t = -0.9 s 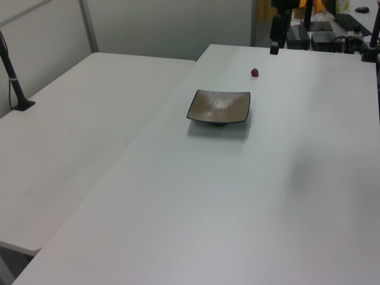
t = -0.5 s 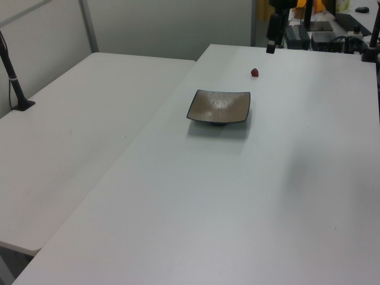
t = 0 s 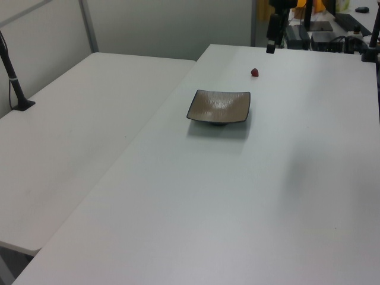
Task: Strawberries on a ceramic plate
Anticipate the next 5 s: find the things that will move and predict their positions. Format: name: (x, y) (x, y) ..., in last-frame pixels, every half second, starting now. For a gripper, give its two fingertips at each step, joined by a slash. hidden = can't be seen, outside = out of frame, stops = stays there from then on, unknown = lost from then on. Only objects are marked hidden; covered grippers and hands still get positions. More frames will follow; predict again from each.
red strawberry: (255, 72) (255, 72) (255, 72) (255, 72) (255, 72) (255, 72) (255, 72) (255, 72) (255, 72) (254, 72) (250, 64)
gripper: (277, 45)/(270, 53) (276, 43)/(269, 51) (279, 31)/(270, 38) (270, 33)/(257, 39) (261, 42)/(247, 48) (263, 47)/(248, 53) (263, 58)/(248, 63) (262, 67)/(247, 72) (260, 68)/(248, 73) (256, 71)/(252, 73) (254, 66)/(249, 68)

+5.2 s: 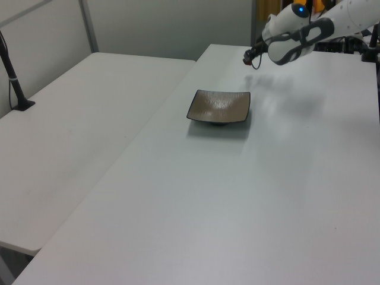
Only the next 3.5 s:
red strawberry: (248, 61) (237, 62) (225, 78) (220, 101) (215, 114) stops
gripper: (249, 59)/(245, 61) (240, 56)/(235, 58) (225, 78)/(221, 80) (220, 99)/(218, 102) (216, 103)/(211, 109) (227, 89)/(220, 98) (272, 52)/(266, 60) (307, 28)/(304, 35)

